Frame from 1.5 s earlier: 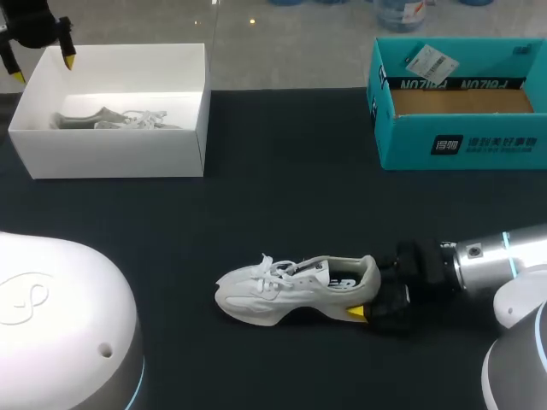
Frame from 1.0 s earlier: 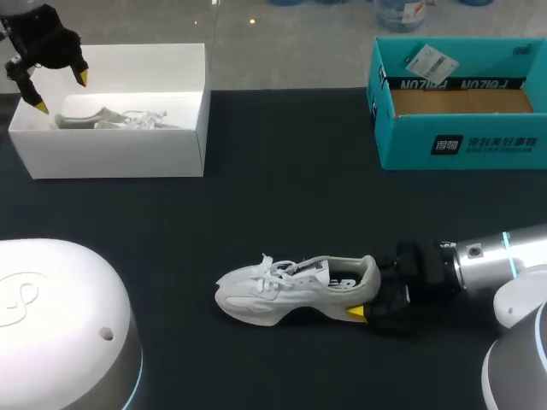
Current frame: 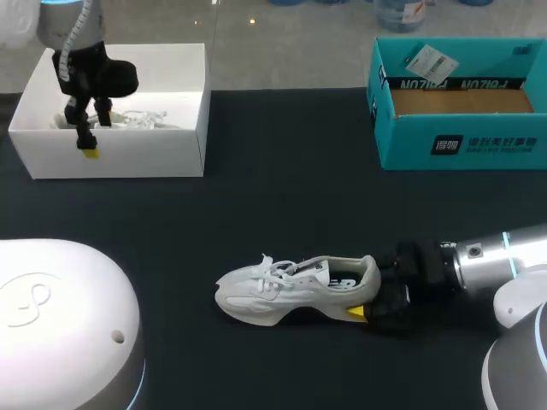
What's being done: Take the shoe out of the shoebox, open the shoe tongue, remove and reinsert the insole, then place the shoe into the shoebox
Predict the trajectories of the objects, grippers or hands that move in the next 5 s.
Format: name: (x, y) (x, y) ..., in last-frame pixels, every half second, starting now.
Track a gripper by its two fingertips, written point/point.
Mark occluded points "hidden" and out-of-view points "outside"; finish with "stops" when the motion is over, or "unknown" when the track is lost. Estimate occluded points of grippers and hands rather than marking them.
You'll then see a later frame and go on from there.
robot's left gripper: (105, 127)/(93, 155) (104, 145)/(115, 170) (108, 140)/(137, 160) (135, 176)/(179, 186) (161, 195)/(207, 207) (186, 207)/(234, 209) (222, 231)/(268, 235) (266, 246)/(313, 252) (286, 257)/(332, 267) (273, 259)/(319, 269) (274, 263)/(301, 268)

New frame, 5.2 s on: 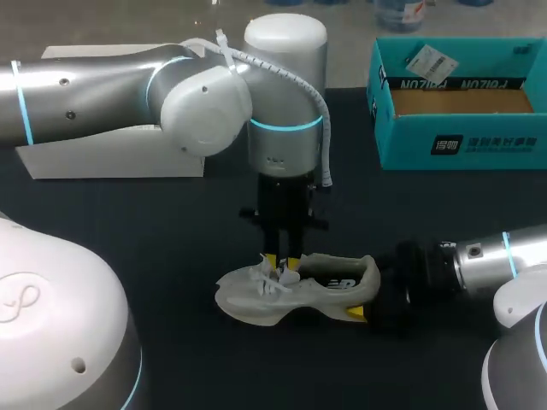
robot's left gripper: (278, 266)/(289, 268) (263, 251)/(265, 251) (228, 254)/(230, 254) (218, 276)/(220, 276) (217, 271)/(242, 276) (220, 248)/(256, 274) (250, 213)/(269, 248) (270, 225)/(277, 246) (274, 236)/(274, 237) (304, 244)/(304, 245) (324, 264)/(324, 265)

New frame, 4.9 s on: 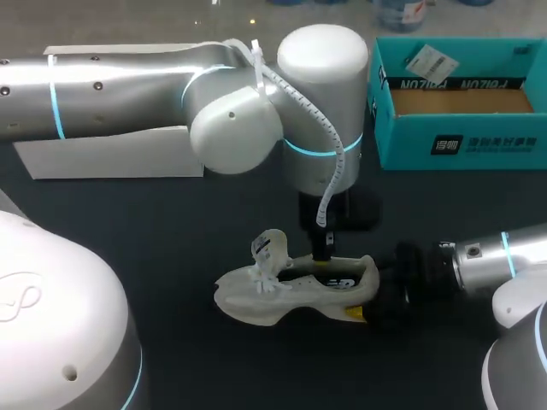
blue and black insole: (301, 289) (301, 289) (301, 289) (301, 289) (301, 289) (301, 289) (301, 289) (301, 286) (303, 277) (308, 267) (318, 271)
robot's left gripper: (320, 261)/(320, 262) (327, 264)/(327, 264) (333, 281)/(333, 282) (323, 289)/(323, 289) (315, 298)/(315, 301) (319, 292)/(318, 305) (319, 294)/(319, 296) (318, 286)/(318, 287) (312, 269)/(312, 270) (315, 258)/(315, 259) (331, 262)/(331, 263)

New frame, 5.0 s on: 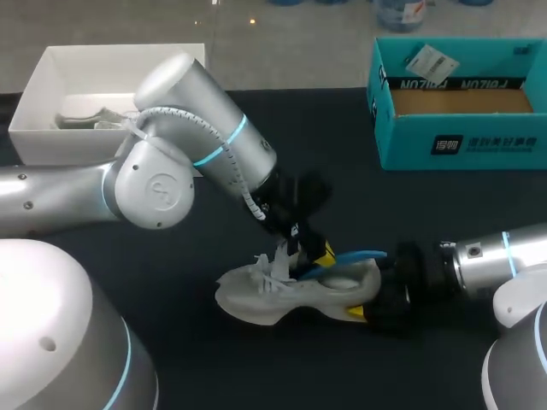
blue and black insole: (318, 271) (322, 273) (326, 270) (331, 260) (336, 250) (339, 240) (339, 231) (341, 224) (354, 214) (348, 195) (331, 189)
robot's left gripper: (331, 262)/(331, 263) (325, 259)/(327, 272) (323, 266)/(325, 280) (329, 276)/(329, 278) (339, 257)/(339, 258) (340, 219)/(339, 220) (337, 218)/(336, 219) (336, 218)/(335, 219) (355, 198)/(355, 199) (339, 172)/(338, 172) (320, 174)/(318, 174)

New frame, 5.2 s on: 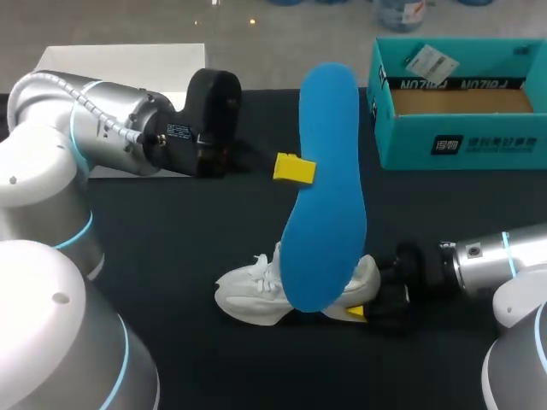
robot's right gripper: (347, 312)/(348, 277) (347, 312)/(348, 277) (348, 312)/(350, 275) (352, 310)/(355, 273) (361, 303)/(362, 266) (363, 299)/(366, 260) (360, 292)/(362, 253) (362, 293)/(362, 254) (358, 295)/(359, 255) (358, 294)/(359, 255) (350, 282)/(350, 242)

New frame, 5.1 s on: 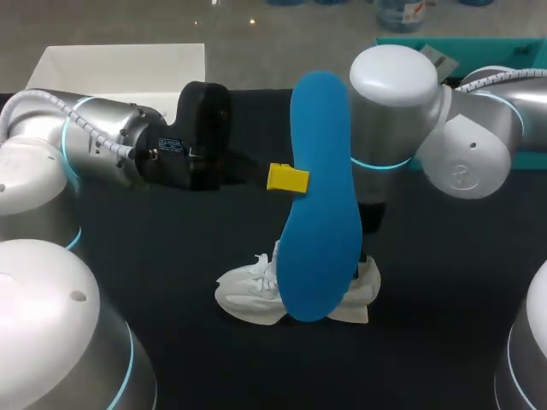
white sneaker: (297, 289) (297, 289) (295, 287) (285, 264) (285, 247) (302, 247) stops
robot's right gripper: (347, 279)/(347, 239) (325, 281)/(323, 244) (323, 280)/(322, 270) (313, 255)/(314, 254) (302, 247)/(304, 247) (316, 254)/(317, 254) (324, 259)/(325, 259) (310, 249)/(325, 253) (316, 243)/(353, 255) (317, 197)/(345, 220) (334, 170)/(355, 200)

